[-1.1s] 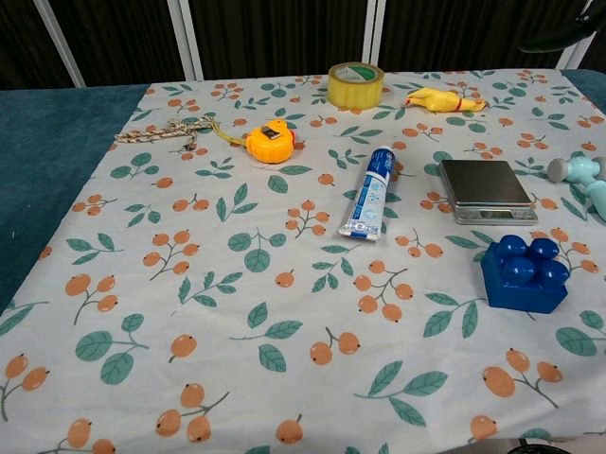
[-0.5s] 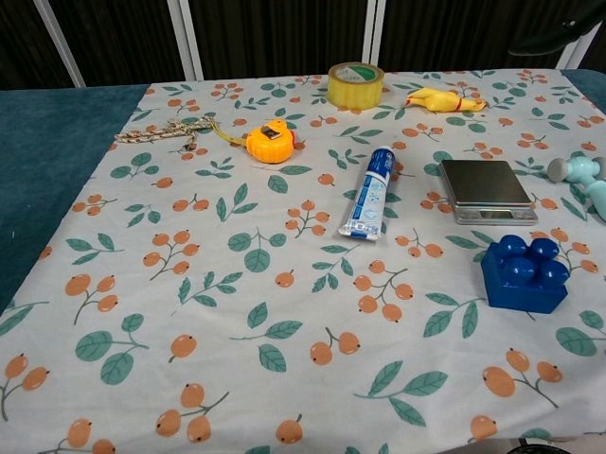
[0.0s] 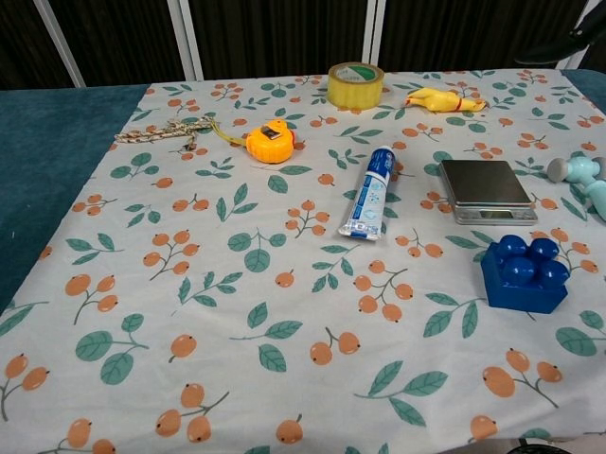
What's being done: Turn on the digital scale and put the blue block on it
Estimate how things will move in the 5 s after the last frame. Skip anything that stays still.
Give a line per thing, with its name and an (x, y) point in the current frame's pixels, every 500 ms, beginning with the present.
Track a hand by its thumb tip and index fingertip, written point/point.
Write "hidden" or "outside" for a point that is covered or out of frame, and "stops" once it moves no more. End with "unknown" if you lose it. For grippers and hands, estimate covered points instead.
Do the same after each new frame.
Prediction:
five-fingered robot hand: (516, 60)/(464, 0) (535, 130)/(481, 59) (540, 205)/(462, 156) (520, 234)/(441, 196) (534, 234)/(456, 199) (550, 235)/(471, 205) (546, 239)/(467, 213) (543, 239)/(463, 212) (543, 240)/(463, 214) (544, 241)/(464, 215) (540, 237)/(463, 213)

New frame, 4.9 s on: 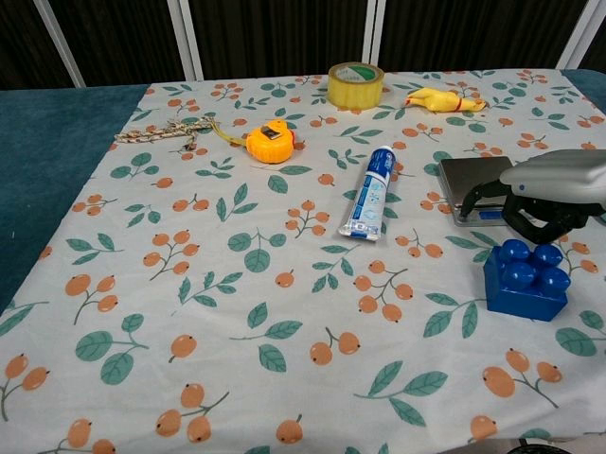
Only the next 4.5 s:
blue toy block: (526, 280) (526, 280) (526, 280) (526, 280) (525, 277) (525, 270) (500, 213) (482, 163) (472, 170) (472, 171)
five-fingered robot hand: (542, 241)/(462, 216) (534, 221)/(467, 201) (528, 222)/(467, 156) (536, 257)/(470, 160) (531, 296)/(470, 203) (523, 304)/(474, 237) (496, 240)/(460, 193) (475, 184)/(451, 148) (476, 188)/(444, 118) (478, 164)/(448, 81)

